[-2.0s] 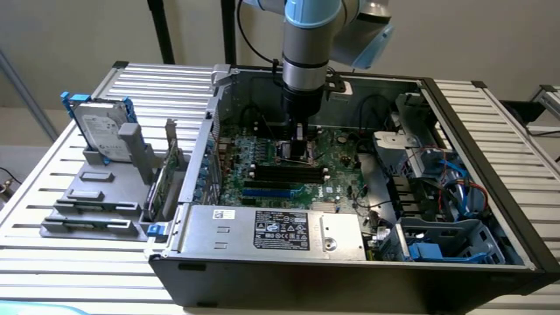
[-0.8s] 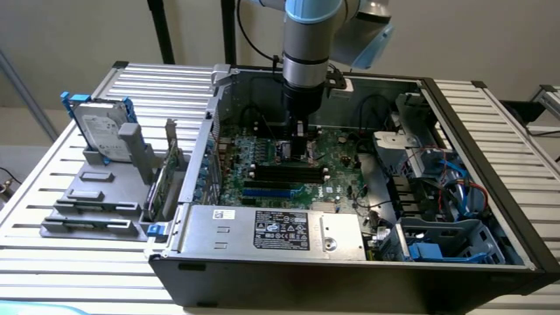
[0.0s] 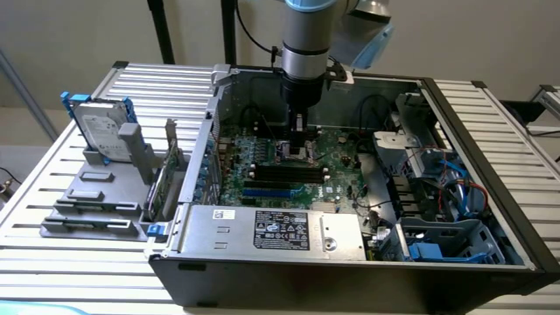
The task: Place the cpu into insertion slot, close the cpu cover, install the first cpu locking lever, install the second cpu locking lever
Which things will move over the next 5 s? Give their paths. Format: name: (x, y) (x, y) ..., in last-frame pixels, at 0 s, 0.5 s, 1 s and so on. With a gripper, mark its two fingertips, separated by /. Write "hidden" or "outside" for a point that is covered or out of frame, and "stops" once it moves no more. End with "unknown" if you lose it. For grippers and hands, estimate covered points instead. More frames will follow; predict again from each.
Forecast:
gripper: (294, 154)/(293, 139) (288, 149)/(288, 141) (281, 144)/(281, 144) (275, 144)/(275, 144) (275, 144)/(275, 144) (275, 144)/(275, 144) (275, 144)/(275, 144) (282, 144)/(282, 144) (292, 143)/(292, 143) (302, 141)/(302, 141) (313, 138)/(313, 138)

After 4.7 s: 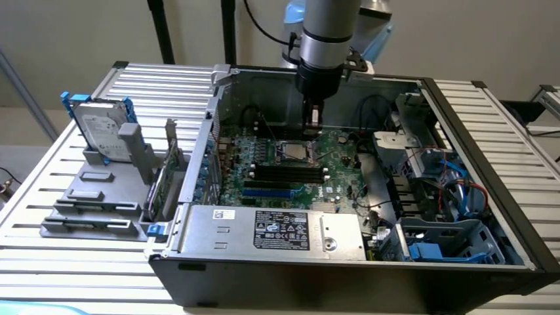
gripper: (307, 140)/(307, 140) (317, 137)/(317, 137) (329, 135)/(329, 135) (339, 135)/(339, 135) (344, 136)/(344, 136) (345, 139)/(345, 139) (348, 140)/(347, 140) (346, 144)/(346, 143) (340, 143)/(340, 143) (335, 143)/(335, 143) (331, 143)/(331, 143)

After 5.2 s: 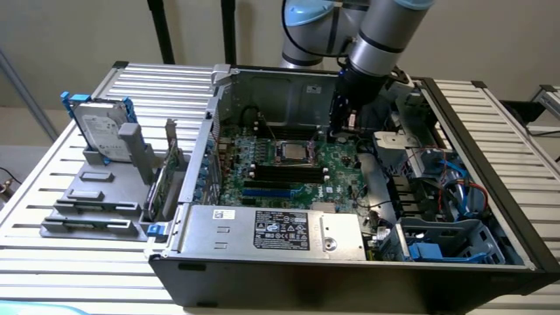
first cpu locking lever: (319, 151) (317, 149) (315, 148) (313, 148) (311, 148) (308, 148) (306, 148) (303, 150) (300, 151) (297, 153) (295, 157)
gripper: (329, 143)/(329, 143) (324, 143)/(324, 142) (320, 142)/(320, 142) (316, 142)/(316, 142) (311, 142)/(311, 142) (307, 142)/(307, 141) (300, 142)/(300, 141) (291, 142)/(291, 142) (283, 144)/(283, 144) (281, 147)/(281, 147) (279, 150)/(279, 150)

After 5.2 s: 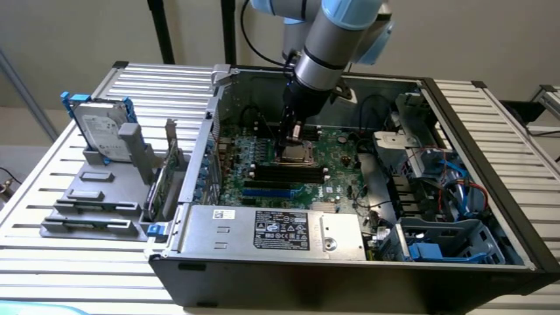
gripper: (279, 151)/(279, 151) (278, 152)/(278, 152) (278, 154)/(278, 153) (278, 154)/(278, 154) (278, 153)/(278, 153) (277, 152)/(277, 151) (270, 151)/(270, 151) (264, 150)/(264, 150) stops

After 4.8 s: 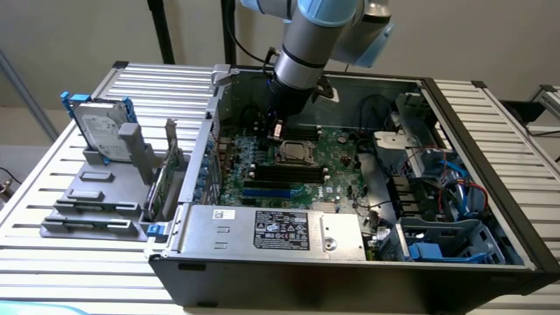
gripper: (263, 150)/(263, 149) (263, 150)/(263, 150) (260, 151)/(260, 151) (257, 148)/(257, 148) (257, 146)/(257, 146) (257, 144)/(257, 144) (257, 141)/(257, 141) (256, 139)/(256, 139) stops

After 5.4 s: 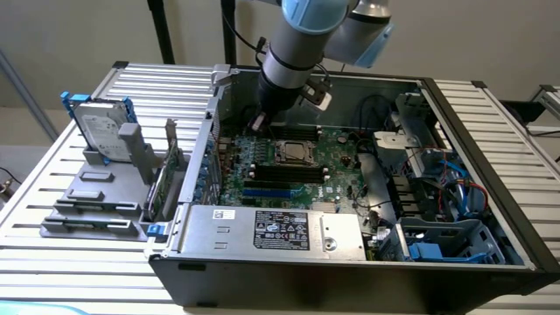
gripper: (259, 135)/(259, 135) (256, 134)/(256, 134) (253, 131)/(253, 131) (254, 130)/(255, 130) (256, 129)/(256, 128) (257, 125)/(257, 125) (258, 123)/(258, 123) (259, 120)/(260, 120) (260, 118)/(260, 118) (263, 118)/(263, 118) (269, 119)/(269, 119)

